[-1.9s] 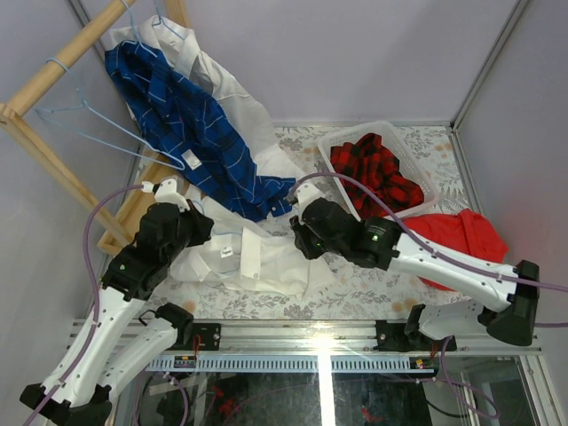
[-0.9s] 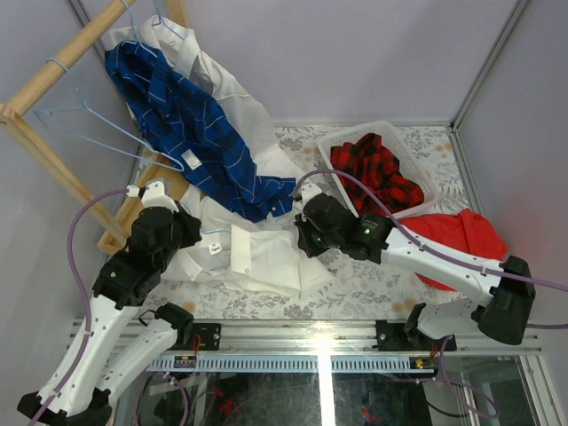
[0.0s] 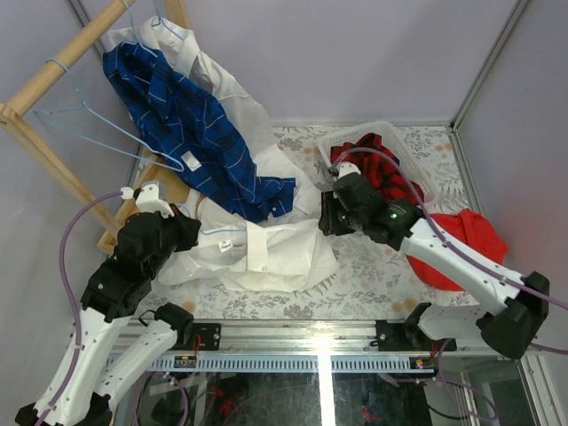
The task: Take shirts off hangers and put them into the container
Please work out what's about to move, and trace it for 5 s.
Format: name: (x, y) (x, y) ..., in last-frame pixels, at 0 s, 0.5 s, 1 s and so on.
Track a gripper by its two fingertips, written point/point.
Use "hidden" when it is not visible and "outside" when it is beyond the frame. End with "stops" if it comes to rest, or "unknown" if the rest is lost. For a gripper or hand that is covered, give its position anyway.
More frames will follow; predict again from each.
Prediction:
white shirt: (250, 249) (249, 251) (248, 251) (249, 251) (265, 246) (266, 247) (266, 249) (266, 251) (265, 255) stops
light blue wire hanger: (221, 235) (226, 233) (231, 233) (231, 232) (239, 222) (241, 223) (241, 226) (237, 228) (238, 236) (240, 239) (245, 242)
robot's left gripper: (198, 221)/(198, 221) (205, 216)/(205, 216) (213, 216)/(213, 216) (211, 215)/(211, 215) (216, 212)/(216, 212) (226, 217)/(226, 217) (219, 212)/(219, 212) (208, 213)/(208, 213) (209, 222)/(209, 222) stops
robot's right gripper: (319, 225)/(331, 223) (274, 232)/(298, 222) (259, 239)/(287, 229) (273, 233)/(277, 232) (308, 202)/(311, 202) (312, 204)/(316, 204) (319, 204)/(321, 204) (314, 209)/(317, 209) (314, 225)/(316, 225) (321, 238)/(321, 238) (318, 246)/(318, 246)

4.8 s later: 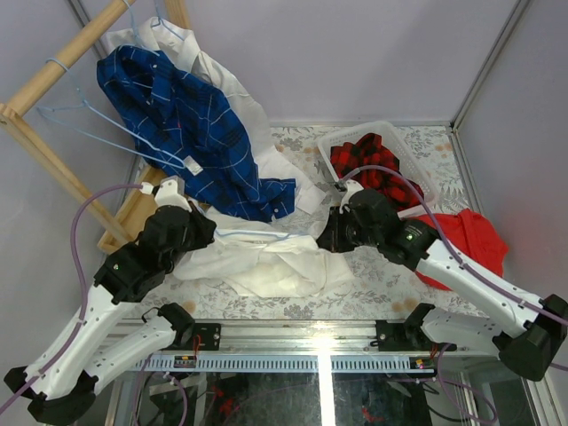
light blue wire hanger: (242, 241) (250, 245) (258, 255) (263, 254) (275, 236) (278, 216) (279, 238) (244, 193) (186, 127) (141, 90) (127, 96)
robot's left gripper: (212, 222)/(212, 222) (210, 221)/(210, 221) (233, 231)/(233, 231) (230, 231)/(240, 232) (204, 231)/(232, 233) (184, 235)/(212, 231) (184, 238)/(212, 230) (180, 241)/(208, 231) stops
robot's right gripper: (318, 242)/(318, 242) (321, 249)/(333, 244) (306, 256)/(320, 239) (306, 267)/(306, 267) (329, 265)/(329, 265) (329, 234)/(329, 234) (335, 246)/(335, 246) (313, 205)/(313, 205) (250, 151)/(250, 151) (187, 117)/(187, 117) (175, 120)/(175, 120)

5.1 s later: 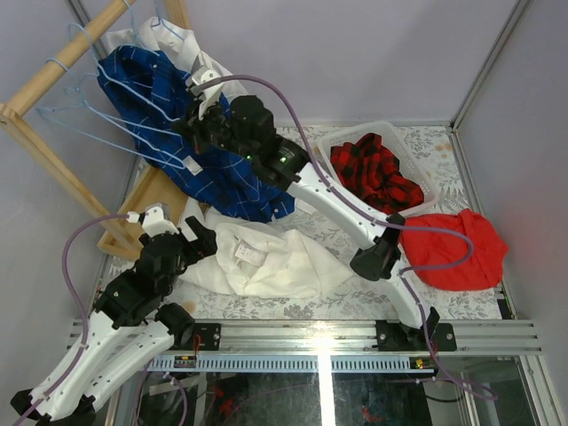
white shirt: (262, 256) (262, 256) (262, 256) (262, 256) (262, 256) (262, 256) (259, 258) (255, 260) (261, 261) (273, 261) (285, 261)
light blue wire hanger: (122, 98) (120, 101) (118, 99) (121, 111) (119, 121) (119, 116) (120, 114) (122, 112) (124, 110) stops
robot's right gripper: (169, 125)/(169, 125) (165, 131)/(165, 131) (160, 128)/(160, 128) (158, 139)/(164, 133) (213, 184)/(232, 154) (267, 259)/(290, 241) (257, 248)/(281, 232) (240, 284)/(257, 266) (242, 283)/(262, 264) (284, 260)/(286, 259) (333, 240)/(335, 238)

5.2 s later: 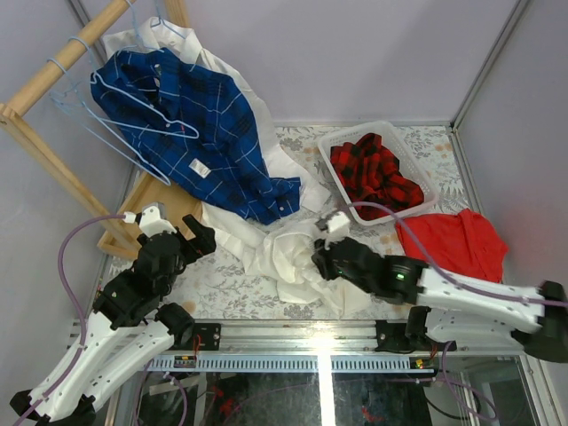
white shirt: (291, 261) (294, 263) (300, 263) (333, 213) (366, 161) (366, 169) (366, 178) (366, 185) stops
robot's right gripper: (313, 257)/(318, 254) (298, 275)/(324, 261) (309, 271)/(311, 270) (351, 205)/(356, 203) (381, 143)/(387, 142) (389, 144)/(394, 144) (368, 181)/(380, 182) (375, 159)/(402, 162) (331, 224)/(356, 227) (310, 243)/(337, 248) (318, 238)/(322, 239)

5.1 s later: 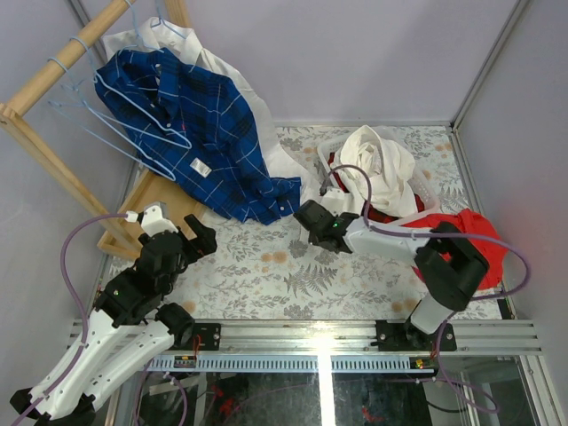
white shirt: (367, 183) (373, 167) (373, 177) stops
robot's right gripper: (319, 235)/(320, 235) (377, 165)/(377, 165) (366, 203)/(378, 203) (350, 175)/(373, 176) (310, 174)/(325, 172) (270, 131)/(285, 123) (229, 107)/(242, 97) (205, 118)/(217, 105) (218, 116)/(241, 95) (215, 90)/(243, 70) (204, 105)/(219, 91)

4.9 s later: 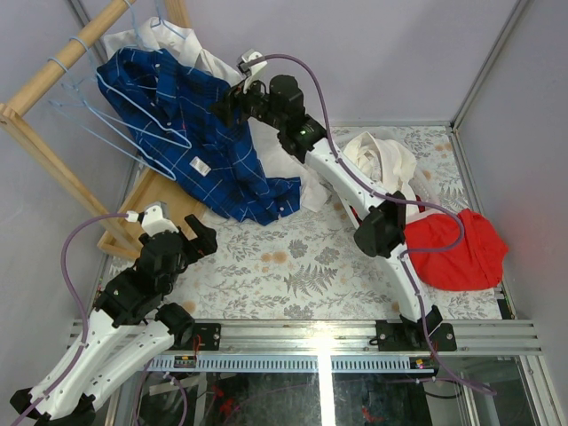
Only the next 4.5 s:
light blue wire hanger: (126, 112) (126, 112) (126, 112) (124, 113) (122, 114) (120, 115) (118, 116) (115, 117) (120, 114) (121, 113)
blue plaid shirt: (193, 138) (194, 143) (193, 144) (192, 142) (191, 141) (191, 139) (203, 137) (245, 159) (291, 242) (291, 250)
light blue wire hanger: (157, 73) (153, 79) (150, 80) (149, 76) (148, 73) (146, 69) (168, 68) (227, 97) (274, 213) (267, 229)
robot's left gripper: (183, 242)/(212, 230) (184, 242)/(213, 230) (184, 242)/(213, 230) (184, 242)/(213, 230) (184, 242)/(213, 230) (184, 242)/(213, 230) (184, 242)/(213, 230) (184, 242)/(213, 230) (183, 240)/(211, 228) (223, 229)/(242, 223)
robot's right gripper: (206, 106)/(223, 91) (192, 114)/(197, 109) (190, 113)/(191, 112) (189, 116)/(189, 116) (193, 120)/(193, 120) (189, 98)/(189, 98) (212, 100)/(212, 100) (282, 118)/(282, 118) (318, 244)/(318, 244) (310, 260)/(310, 260)

